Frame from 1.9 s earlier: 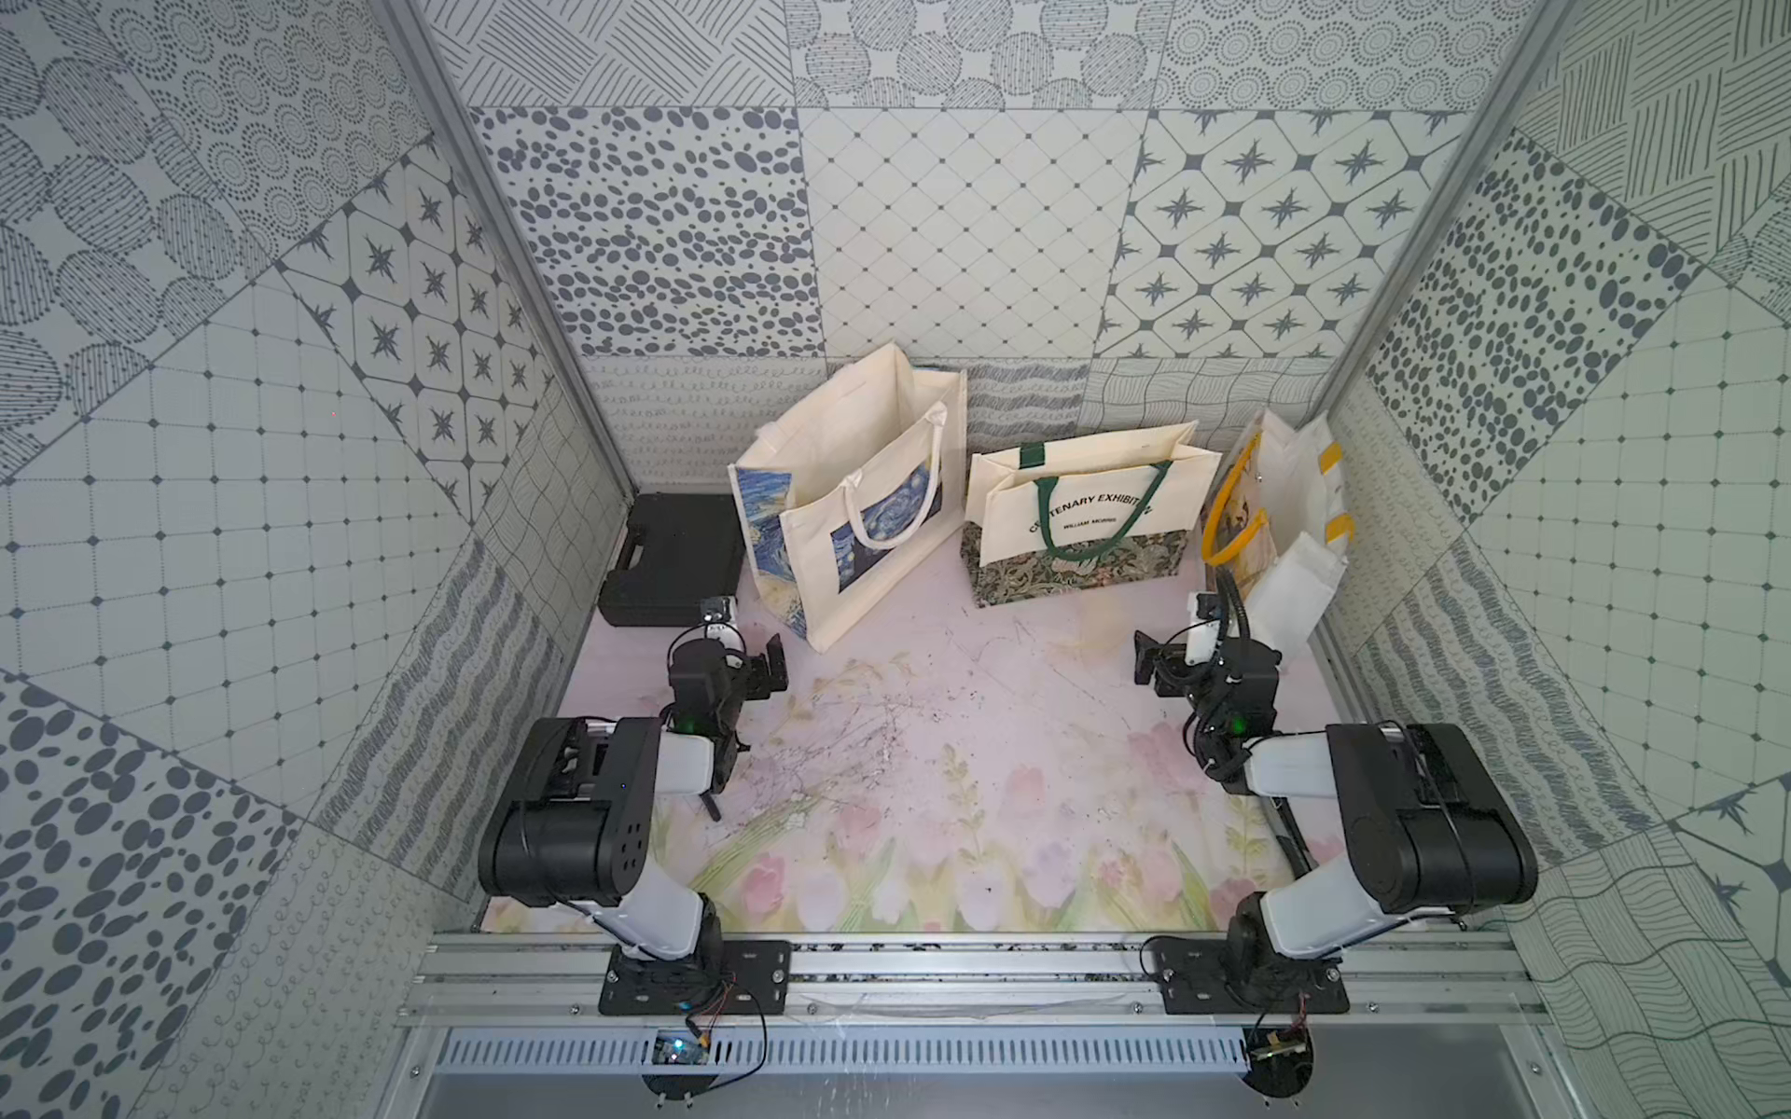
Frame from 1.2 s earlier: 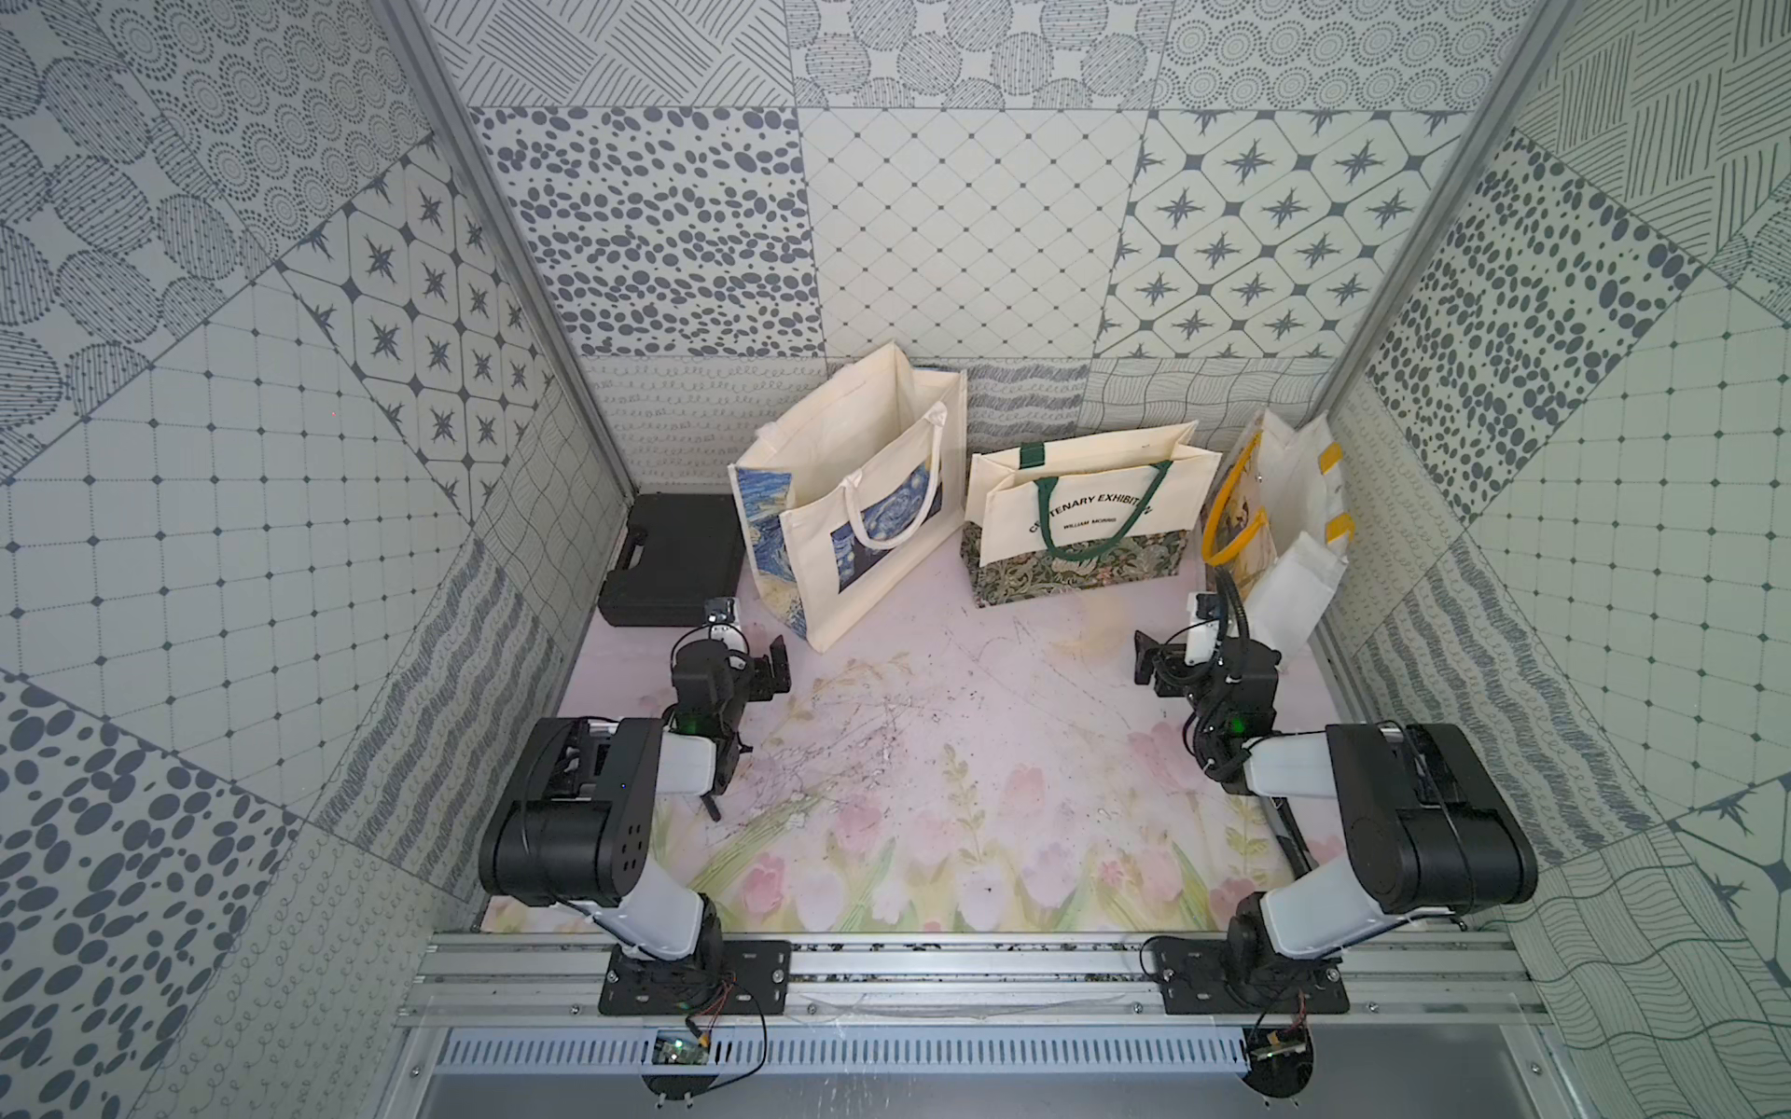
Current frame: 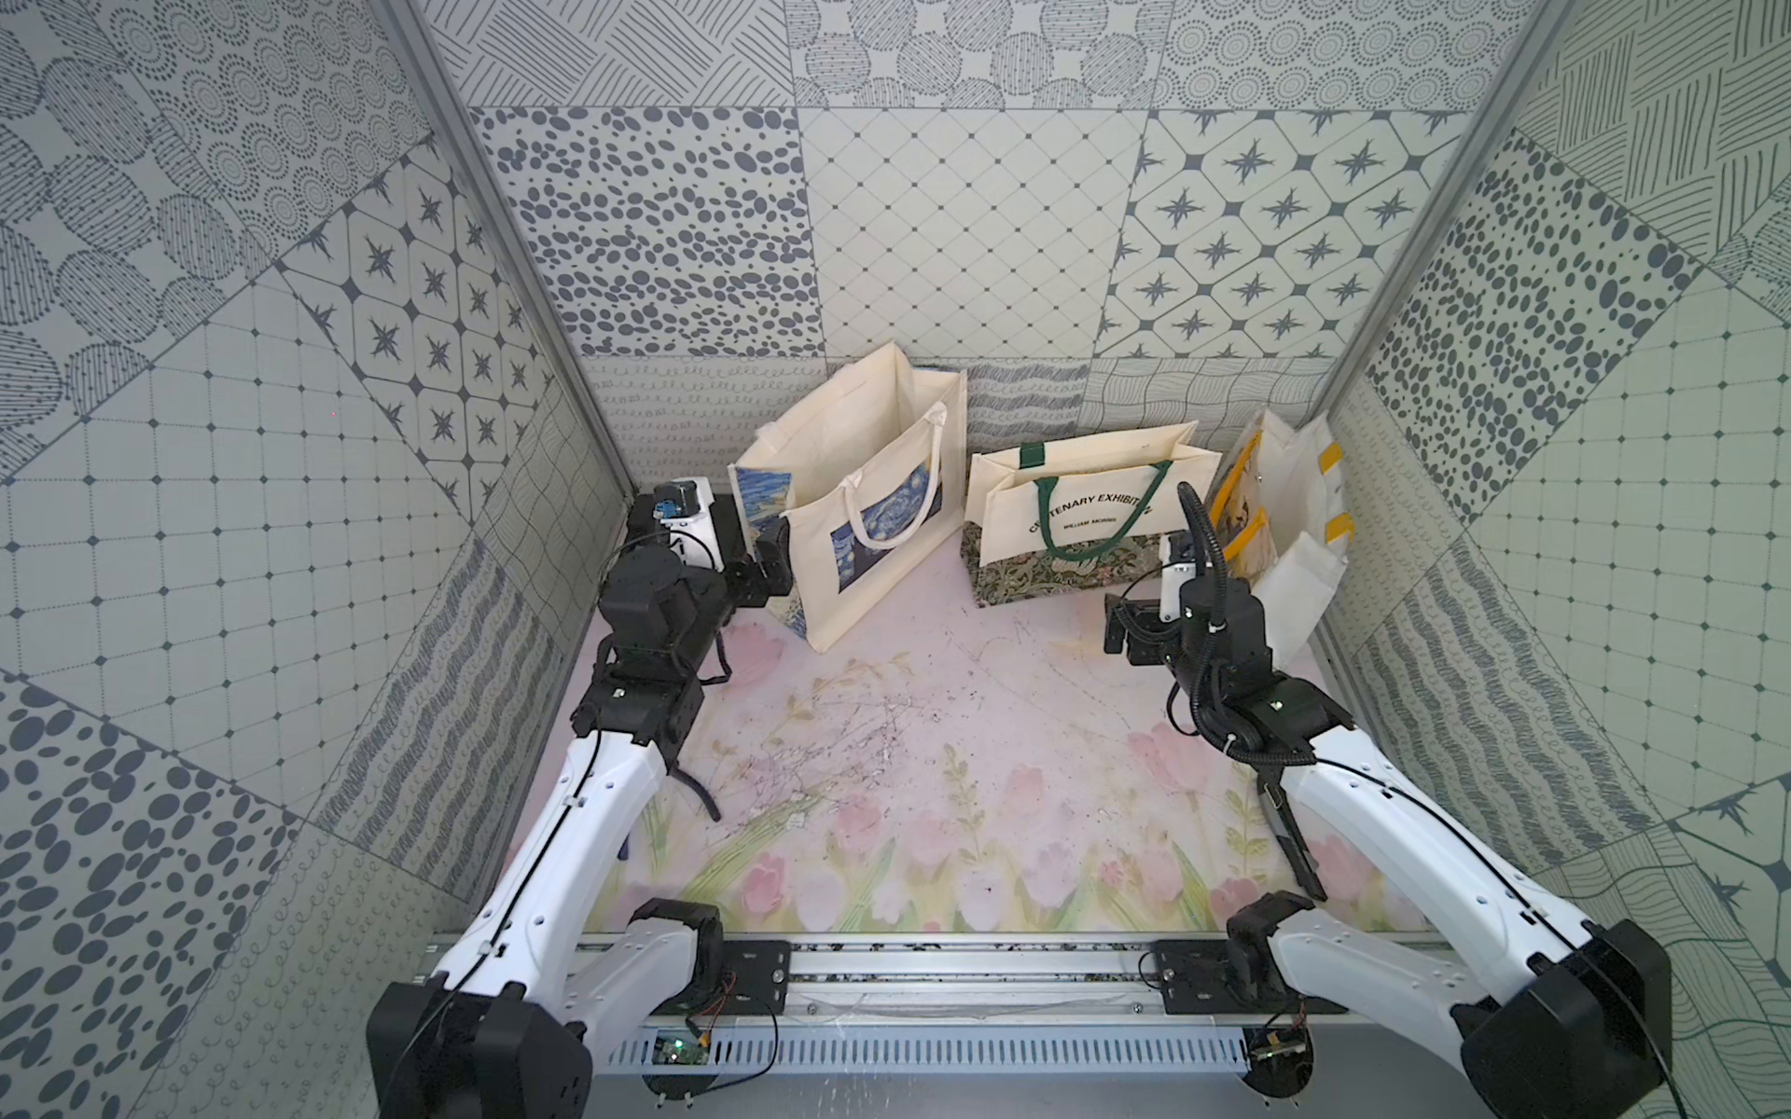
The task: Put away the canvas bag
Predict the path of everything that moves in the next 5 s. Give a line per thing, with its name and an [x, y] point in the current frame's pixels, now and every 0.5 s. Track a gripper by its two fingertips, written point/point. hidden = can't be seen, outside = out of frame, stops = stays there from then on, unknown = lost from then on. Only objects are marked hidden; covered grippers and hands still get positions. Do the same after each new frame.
cream canvas bag with blue starry print: [854, 495] [854, 495] [854, 495] [854, 495] [859, 501] [859, 520] [855, 561] [854, 610] [863, 627] [873, 643] [874, 641]
robot's left gripper: [708, 524]/[785, 522] [697, 527]/[742, 514] [707, 500]/[735, 489] [736, 473]/[750, 471] [772, 489]/[775, 490] [772, 509]/[772, 509] [760, 562]/[762, 562] [790, 640]/[791, 640] [822, 680]/[824, 681] [837, 703]/[847, 713] [843, 712]/[854, 724]
robot's right gripper: [1108, 597]/[1182, 594] [1081, 642]/[1149, 635] [1060, 653]/[1124, 646] [1052, 661]/[1115, 654] [1050, 659]/[1113, 652] [1056, 655]/[1120, 649] [1050, 677]/[1113, 666] [983, 714]/[1036, 678] [928, 733]/[976, 679] [899, 717]/[949, 665] [879, 708]/[929, 657]

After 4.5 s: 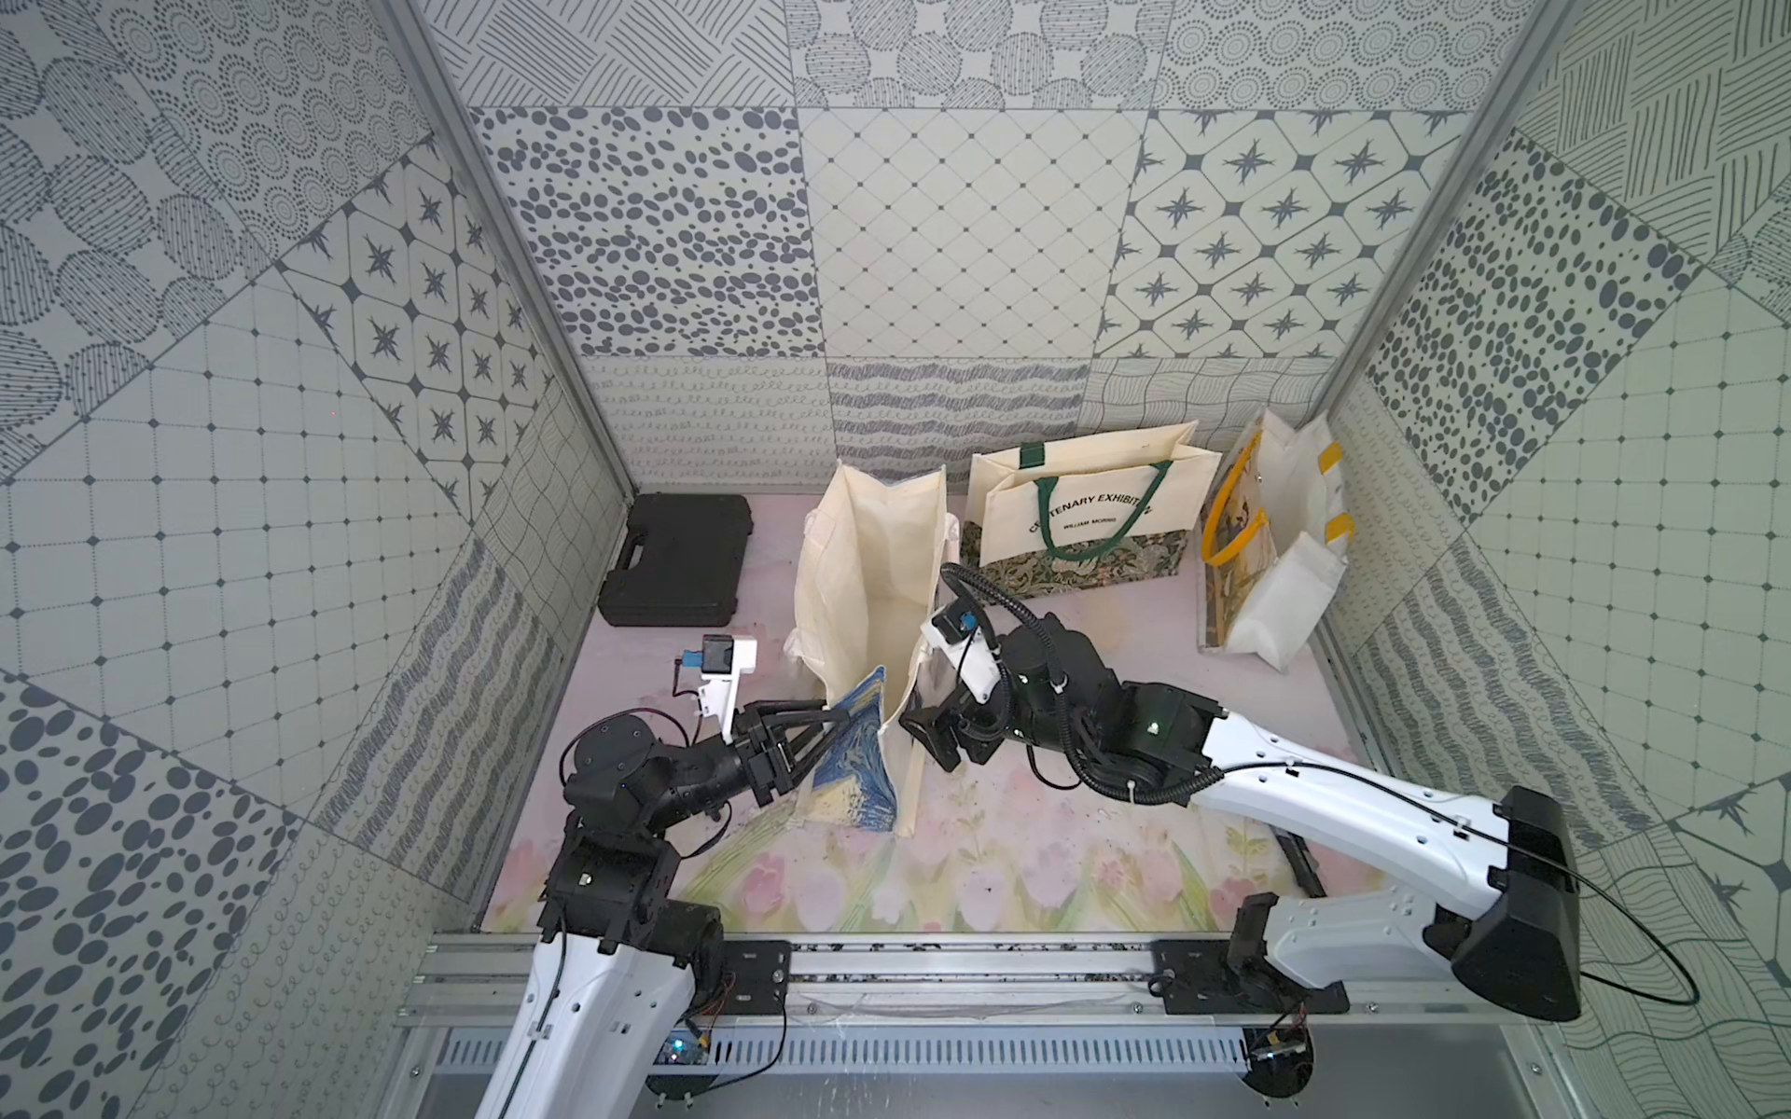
cream canvas bag with blue starry print: [873, 643] [874, 641] [875, 639] [874, 639] [886, 653] [951, 689] [1005, 711] [1040, 711] [1034, 685] [1018, 653] [1002, 621]
robot's left gripper: [837, 703]/[847, 713] [843, 712]/[854, 724] [857, 717]/[869, 726] [837, 706]/[841, 708] [861, 717]/[865, 721] [908, 744]/[909, 749] [960, 716]/[959, 719] [1059, 702]/[1057, 702] [961, 623]/[960, 623] [910, 572]/[909, 571] [912, 571]/[911, 570]
robot's right gripper: [899, 717]/[949, 665] [879, 708]/[929, 657] [870, 703]/[920, 653] [873, 701]/[924, 651] [954, 647]/[1021, 601] [1033, 594]/[1113, 560] [1055, 570]/[1138, 536] [1071, 560]/[1156, 528] [1067, 559]/[1151, 528] [1026, 552]/[1103, 520] [1013, 538]/[1092, 503]

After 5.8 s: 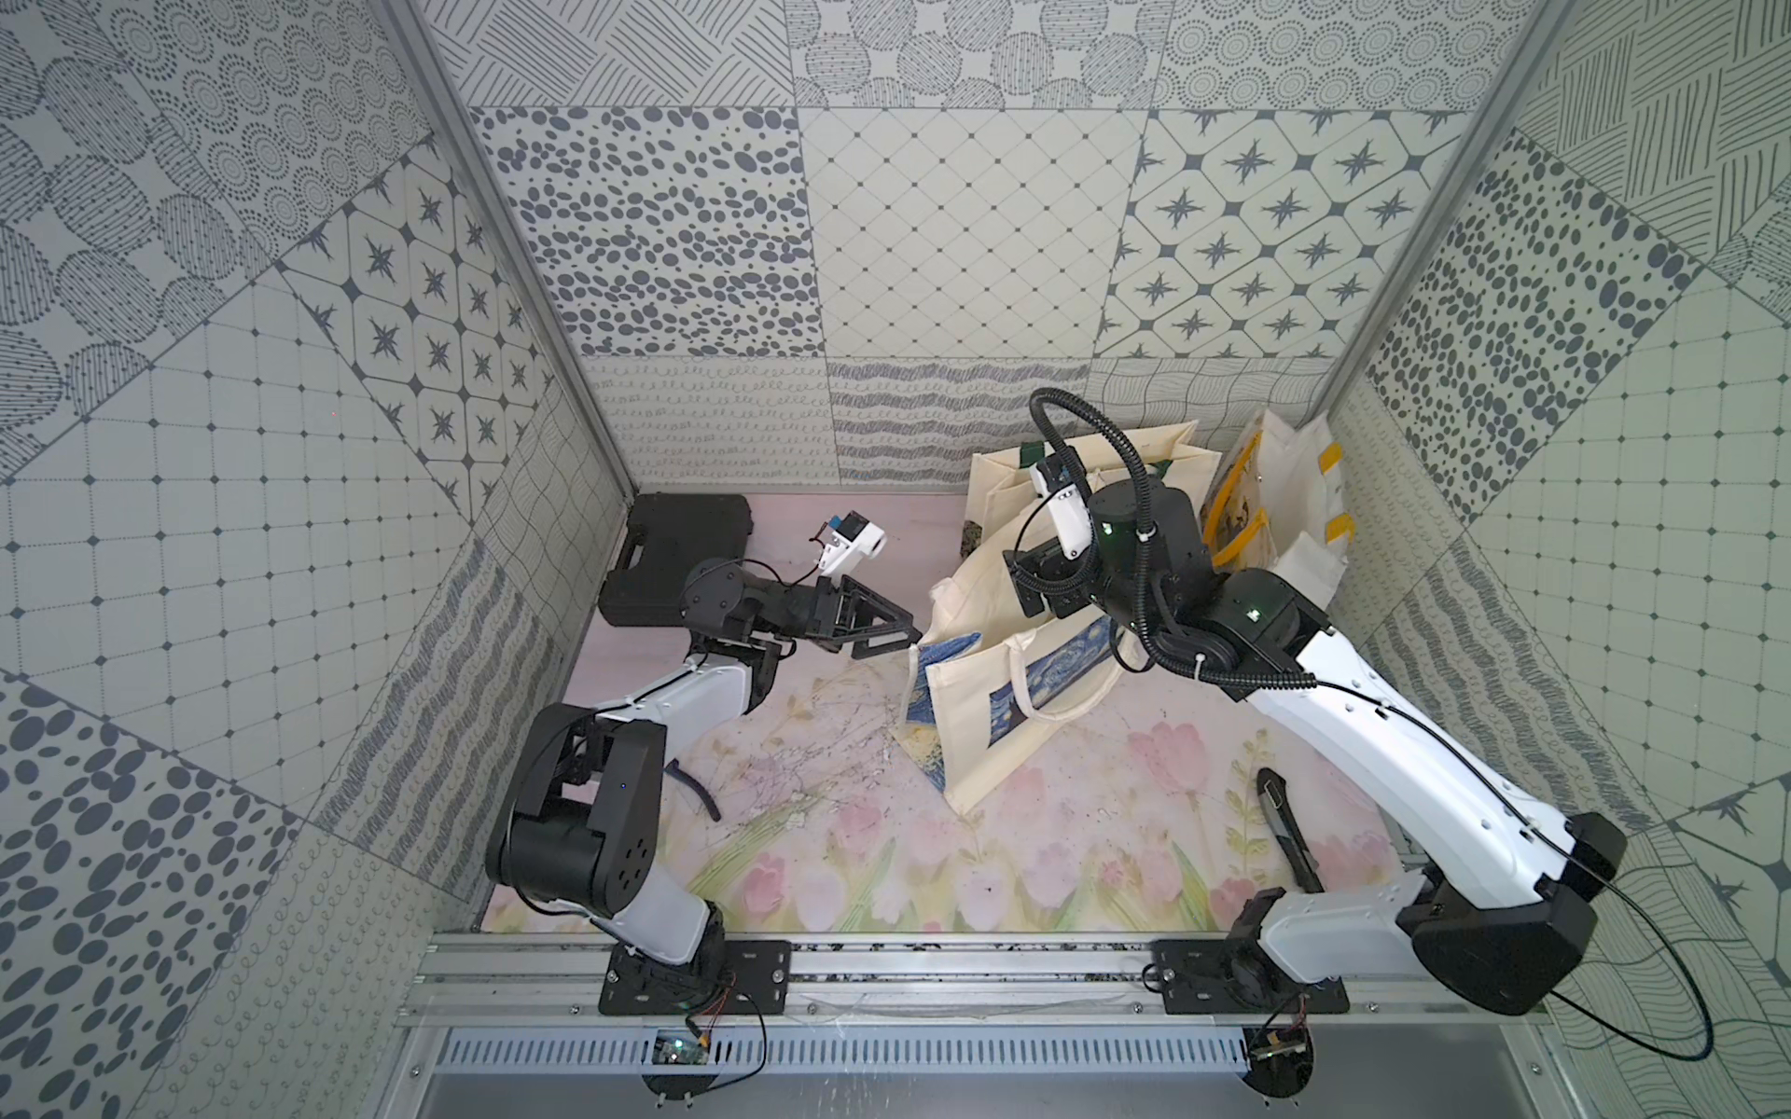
cream canvas bag with blue starry print: [1024, 646] [1024, 646] [1024, 646] [1024, 646] [1024, 646] [1024, 646] [1021, 647] [1018, 651] [1024, 660] [1032, 677] [1039, 695]
robot's left gripper: [922, 640]/[912, 624] [871, 521]/[881, 515] [819, 610]/[883, 619] [807, 659]/[876, 697] [884, 698]/[934, 767] [917, 646]/[974, 703] [940, 665]/[943, 668] [930, 652]/[934, 657] [952, 665]/[954, 669] [946, 687]/[947, 693] [937, 682]/[939, 687]
robot's right gripper: [1006, 554]/[1081, 516] [1000, 551]/[1074, 513] [1009, 561]/[1083, 520] [1028, 575]/[1101, 542] [1018, 580]/[1090, 547] [1016, 593]/[1086, 559] [1016, 595]/[1086, 560] [1008, 601]/[1071, 555] [987, 641]/[1026, 575] [963, 667]/[984, 597] [954, 705]/[958, 635]

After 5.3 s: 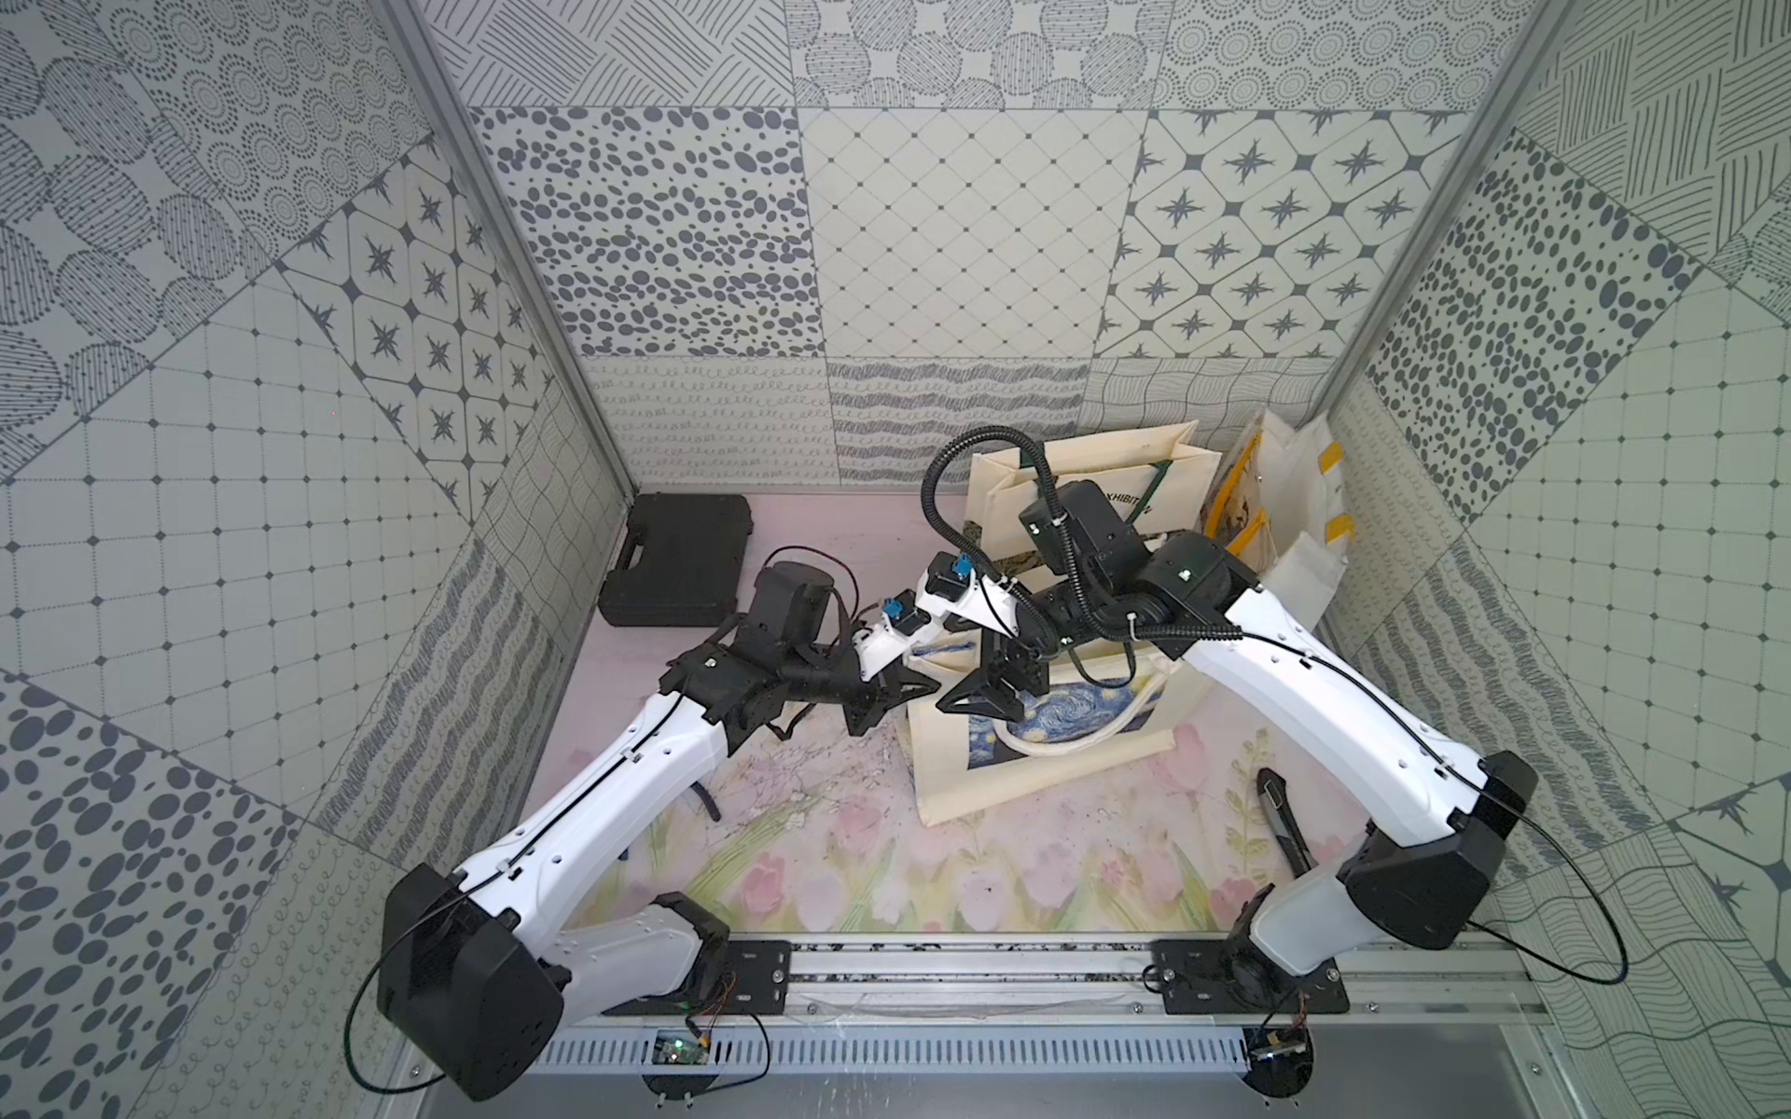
cream canvas bag with blue starry print: [1044, 705] [1042, 710] [1041, 713] [1042, 708] [1053, 689] [1059, 675] [1061, 663] [1067, 648] [1076, 640] stops
robot's right gripper: [939, 707]/[945, 634] [927, 689]/[933, 640] [935, 672]/[936, 666] [938, 665]/[938, 663] [963, 630]/[964, 628] [972, 610]/[973, 609] [993, 572]/[994, 571] [1013, 541]/[1013, 541] [1031, 522]/[1032, 522] [1050, 511]/[1050, 511] [1057, 512]/[1058, 511]

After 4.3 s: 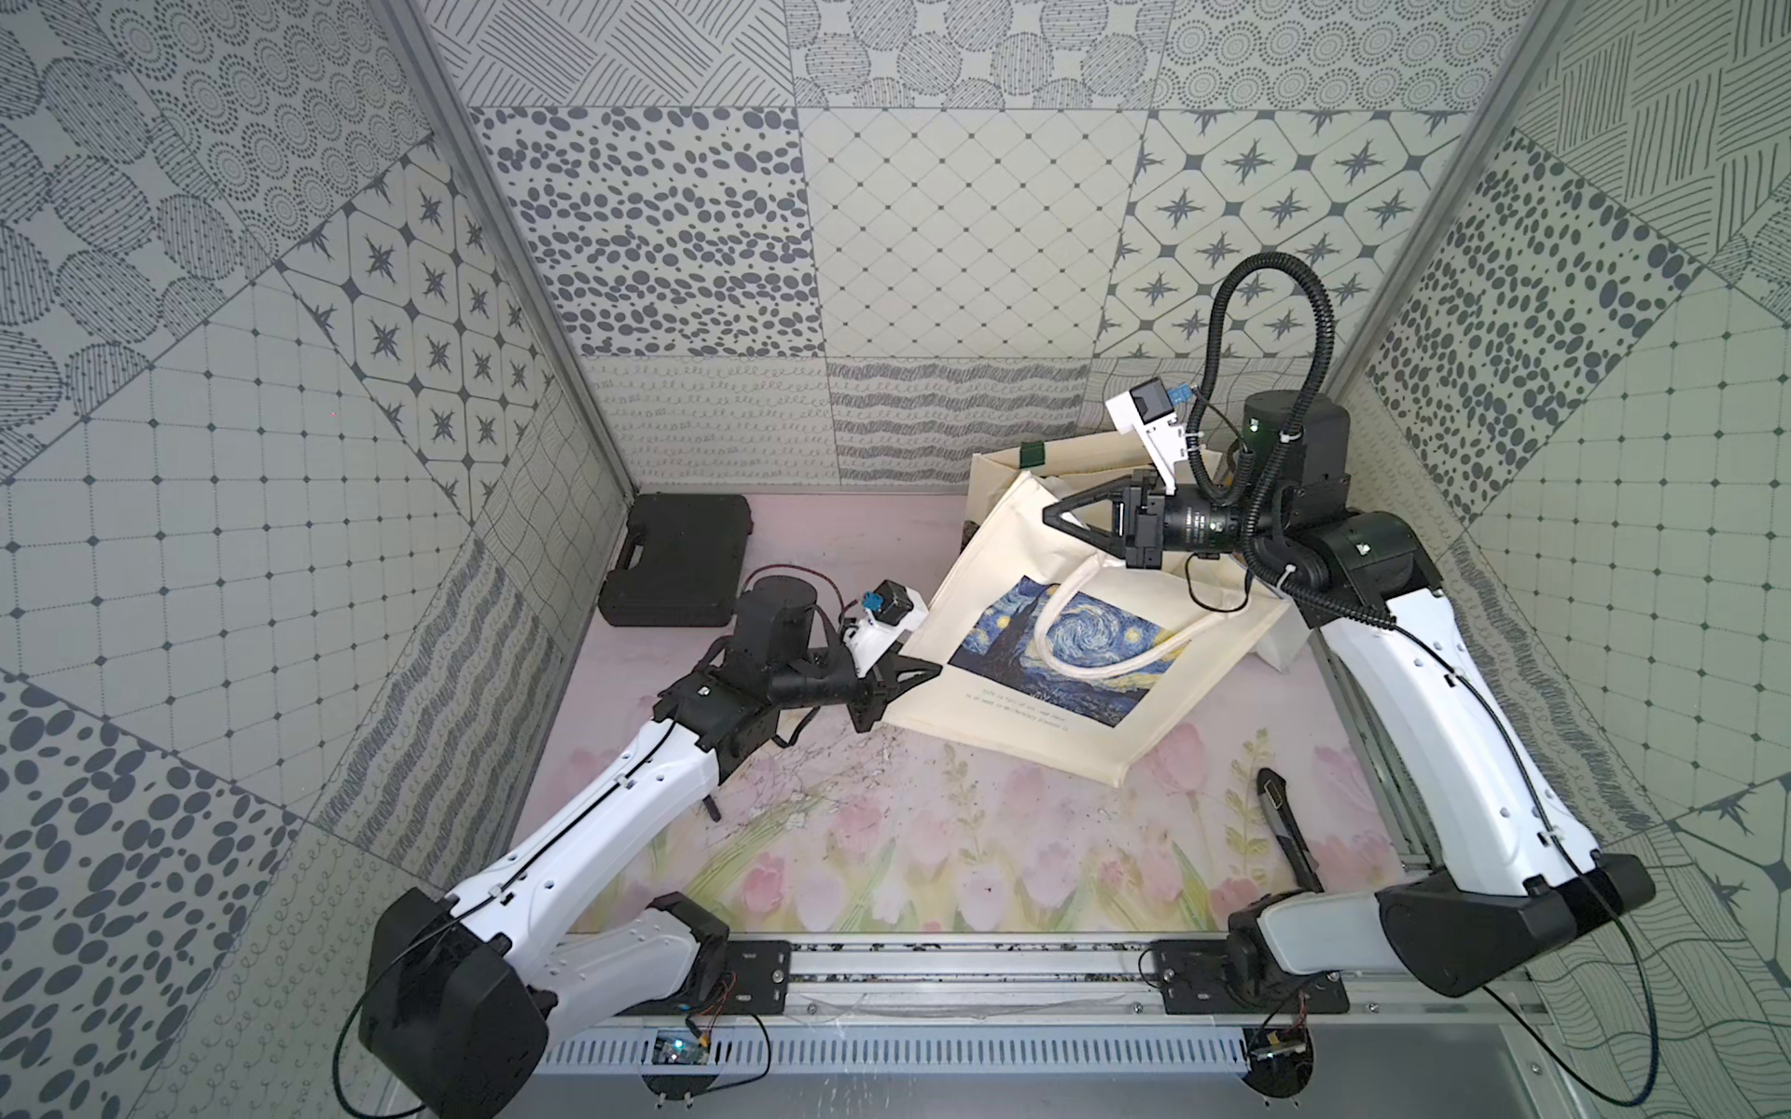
cream canvas bag with blue starry print: [1083, 635] [1089, 638] [1084, 657] [1079, 677] [1075, 697] [1072, 698] [1066, 700] [1053, 708] [1042, 721] [1031, 744] [1023, 752]
robot's left gripper: [936, 666]/[939, 670] [931, 675]/[933, 678] [921, 666]/[937, 692] [935, 634]/[951, 663] [949, 638]/[963, 665] [950, 643]/[963, 671] [960, 650]/[968, 669] [972, 653]/[973, 656] [934, 682]/[934, 685] [910, 722]/[909, 726] [905, 716]/[905, 721]
robot's right gripper: [1046, 512]/[1047, 511] [1056, 510]/[1057, 510] [1054, 522]/[1054, 521] [997, 599]/[997, 598] [975, 623]/[975, 622] [962, 629]/[963, 628] [961, 631]/[961, 630] [954, 626]/[957, 622] [979, 608]/[1004, 574] [1011, 599]/[1036, 577] [949, 672]/[959, 650]

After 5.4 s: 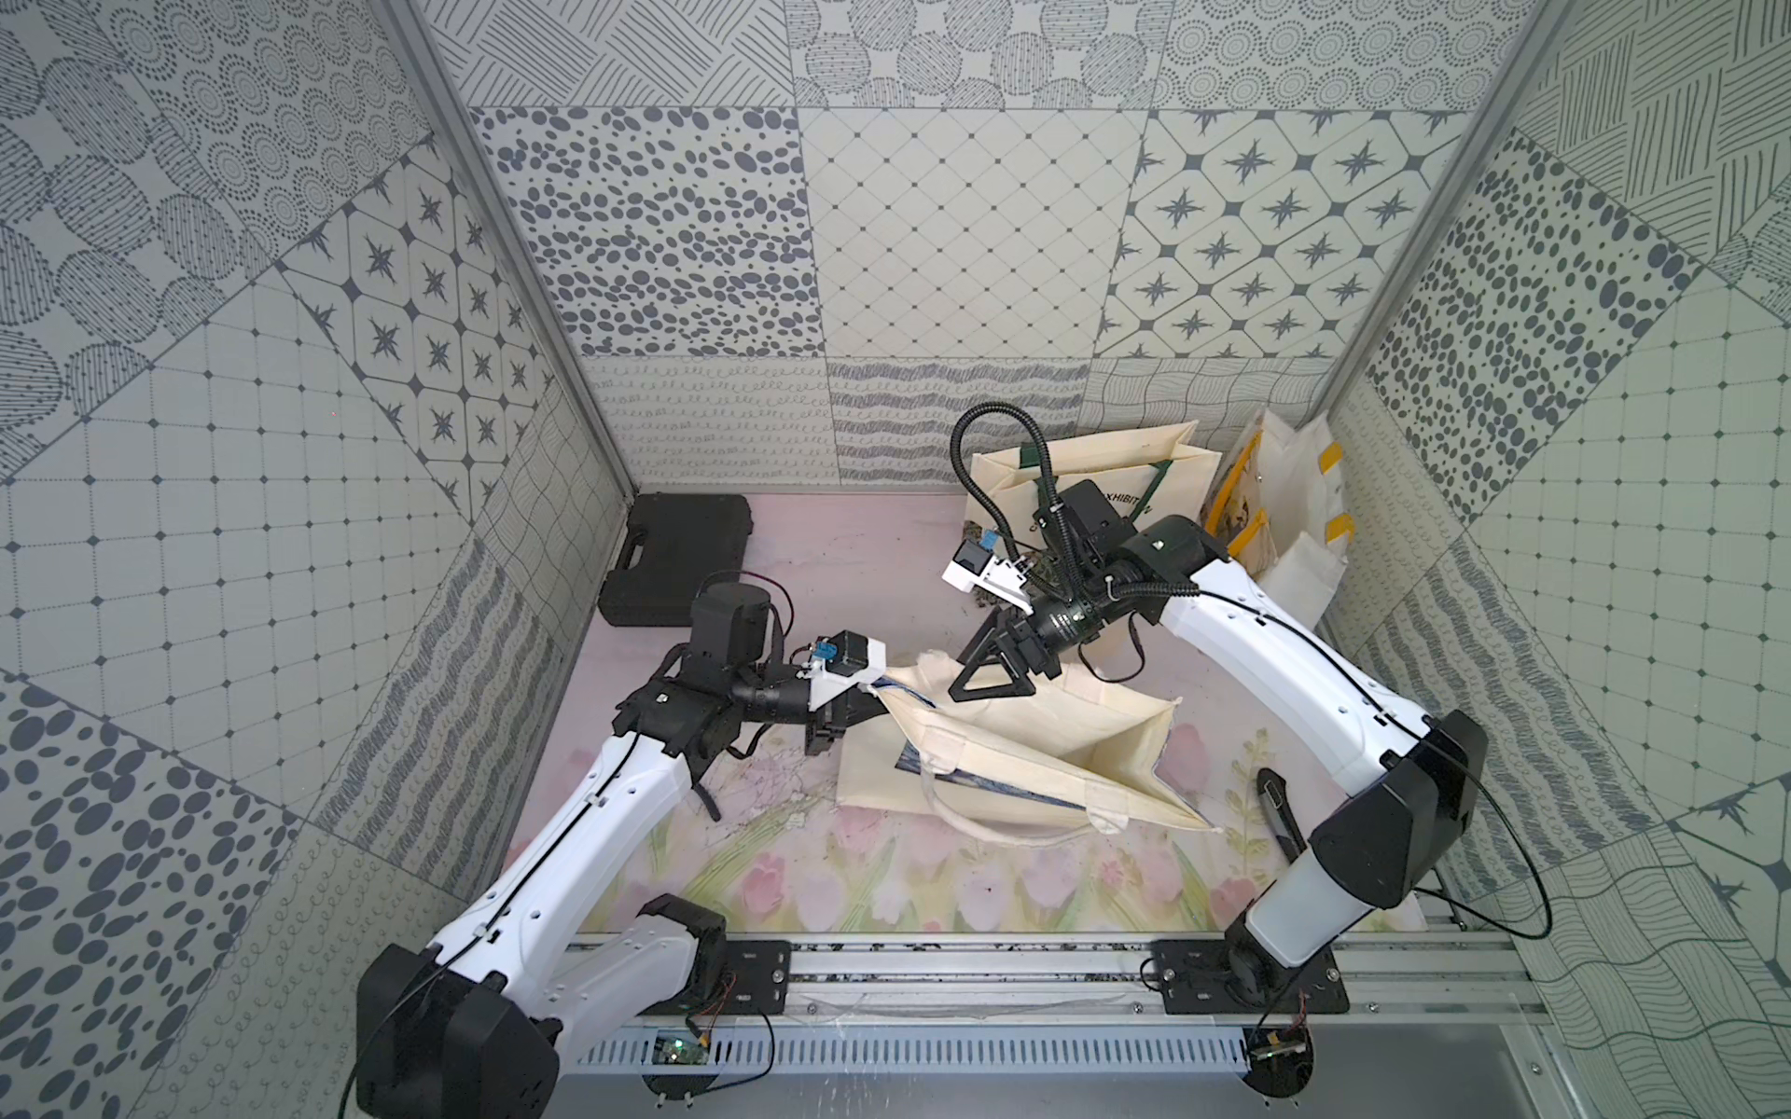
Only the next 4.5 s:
cream canvas bag with blue starry print: [1016, 750] [1007, 741] [1000, 732] [993, 722] [991, 705] [989, 687] stops
robot's left gripper: [908, 697]/[909, 701] [902, 679]/[903, 683] [900, 674]/[901, 678] [895, 645]/[897, 650] [894, 628]/[894, 631] [891, 604]/[891, 606] stops
robot's right gripper: [952, 697]/[956, 674] [971, 699]/[982, 671] [980, 658]/[992, 642] [989, 659]/[989, 659] [980, 665]/[980, 665] [975, 670]/[983, 656] [1026, 656]/[1042, 644] [1046, 692]/[1068, 675] [1061, 719]/[1078, 693] [1075, 762]/[1096, 716]

